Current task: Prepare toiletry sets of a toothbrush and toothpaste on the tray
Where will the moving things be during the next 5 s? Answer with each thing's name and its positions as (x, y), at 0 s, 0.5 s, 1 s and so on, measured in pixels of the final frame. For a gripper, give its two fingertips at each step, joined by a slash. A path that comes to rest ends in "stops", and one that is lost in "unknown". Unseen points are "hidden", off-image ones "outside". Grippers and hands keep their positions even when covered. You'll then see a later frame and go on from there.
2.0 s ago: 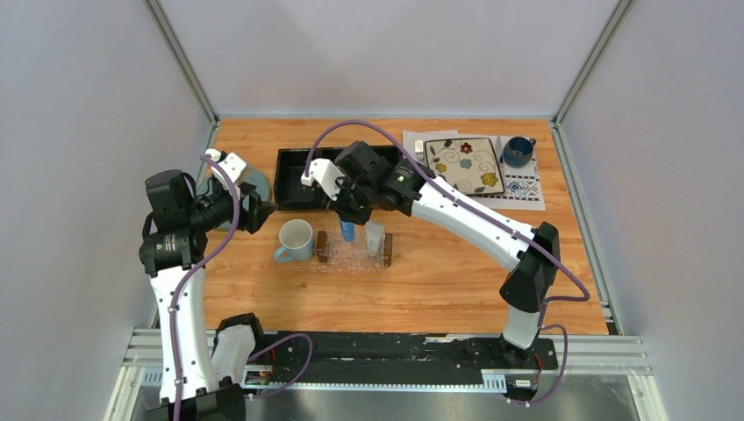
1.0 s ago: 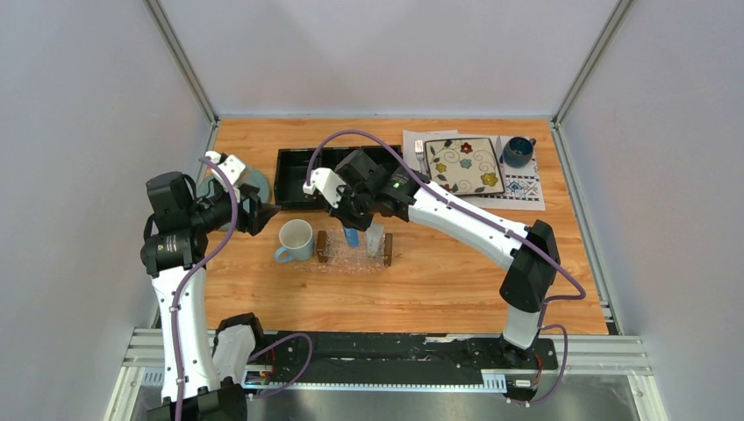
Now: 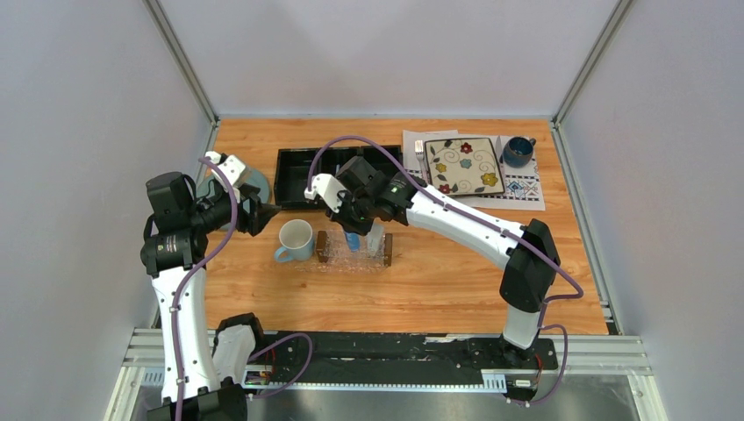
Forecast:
robot's right gripper: (347, 230)/(348, 227) (347, 232)/(348, 230) (348, 235)/(349, 232) (348, 237)/(349, 234) (346, 239)/(349, 232) (347, 235)/(349, 227) (344, 223)/(349, 209) (358, 215)/(369, 194) (368, 220)/(379, 199) (368, 227)/(377, 210) (371, 226)/(375, 219)

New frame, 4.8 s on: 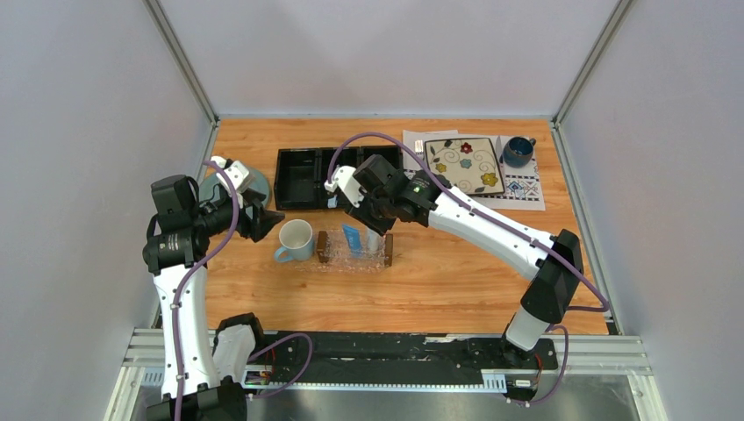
robot's left gripper: (266, 197)/(284, 214) (267, 198)/(284, 216) (267, 199)/(284, 217) (268, 197)/(285, 215) (273, 181)/(292, 193) (301, 155)/(320, 162) (329, 163)/(343, 169) (332, 178)/(345, 184) (333, 184)/(344, 188) (334, 187)/(343, 191) (338, 188)/(341, 189)
robot's right gripper: (371, 226)/(376, 217) (372, 230)/(374, 224) (373, 232)/(375, 225) (373, 237)/(377, 219) (362, 224)/(369, 201) (378, 194)/(390, 174) (407, 179)/(423, 162) (410, 187)/(427, 171) (413, 192)/(429, 176) stops

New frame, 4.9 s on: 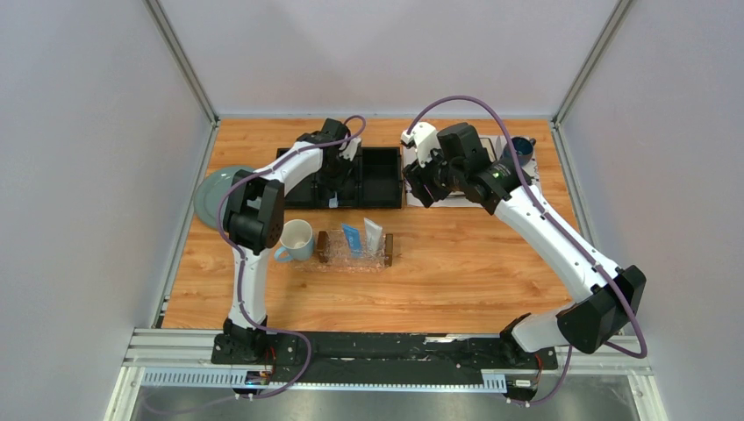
light blue toothbrush: (336, 187) (335, 185) (331, 171) (336, 175) (341, 180) (342, 187) (343, 197) (349, 198) (345, 193) (333, 158) (328, 151)
robot's left gripper: (336, 190)/(342, 193) (339, 186)/(340, 186) (333, 174)/(334, 174) (331, 157)/(331, 157) (344, 182)/(344, 182) (347, 188)/(347, 188) (347, 199)/(347, 199) (345, 196)/(346, 198) (319, 170)/(328, 186) (302, 150)/(315, 163) (299, 135)/(313, 149)
robot's right gripper: (414, 194)/(430, 178) (414, 194)/(429, 179) (413, 195)/(429, 179) (410, 188)/(424, 162) (393, 195)/(401, 163) (378, 197)/(381, 167) (373, 191)/(375, 165) (373, 189)/(373, 182) (372, 190)/(372, 185) (369, 189)/(371, 184) (355, 187)/(357, 183)

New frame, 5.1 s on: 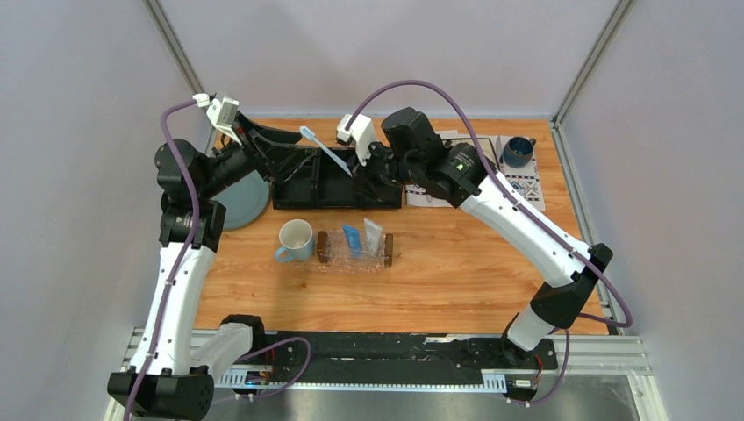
light blue toothbrush: (327, 151) (327, 150) (330, 144) (331, 143) (331, 143) (332, 148) (330, 158) (326, 188) (327, 210) (329, 214) (332, 220)
robot's left gripper: (301, 134)/(314, 146) (309, 129)/(318, 142) (323, 131)/(328, 147) (325, 125)/(329, 137) (330, 130)/(331, 135) (334, 135)/(334, 135) (333, 147)/(333, 147) (325, 172)/(325, 172) (329, 200)/(329, 200) (331, 202)/(331, 202) (333, 208)/(333, 208)
robot's right gripper: (353, 188)/(355, 184) (347, 191)/(349, 187) (346, 187)/(347, 183) (344, 190)/(345, 187) (344, 192)/(345, 189) (344, 193)/(345, 189) (349, 199)/(355, 180) (389, 180)/(401, 160) (400, 187)/(413, 168) stops

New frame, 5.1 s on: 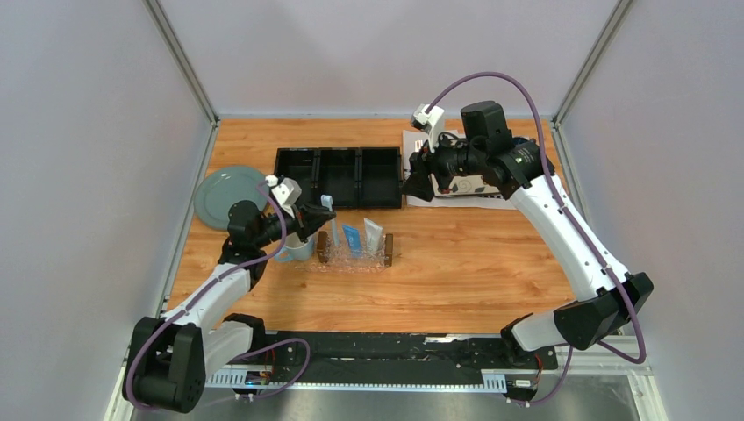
robot's left gripper: (334, 212)/(334, 212) (336, 216)/(336, 216) (337, 219)/(337, 219) (337, 219)/(337, 219) (337, 220)/(337, 220) (338, 222)/(338, 222) (338, 223)/(338, 223) (338, 222)/(338, 223) (335, 223)/(340, 232) stops

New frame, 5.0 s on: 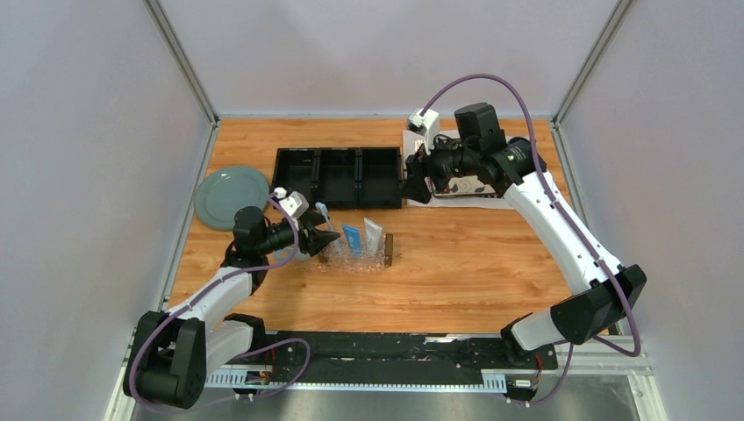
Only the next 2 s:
robot's left gripper: (329, 218)/(339, 234) (326, 218)/(338, 236) (316, 219)/(330, 237) (291, 194)/(311, 212) (259, 173)/(289, 188)
robot's right gripper: (400, 194)/(412, 175) (399, 194)/(412, 175) (398, 196)/(414, 173) (406, 192)/(429, 167) (444, 169)/(481, 151)

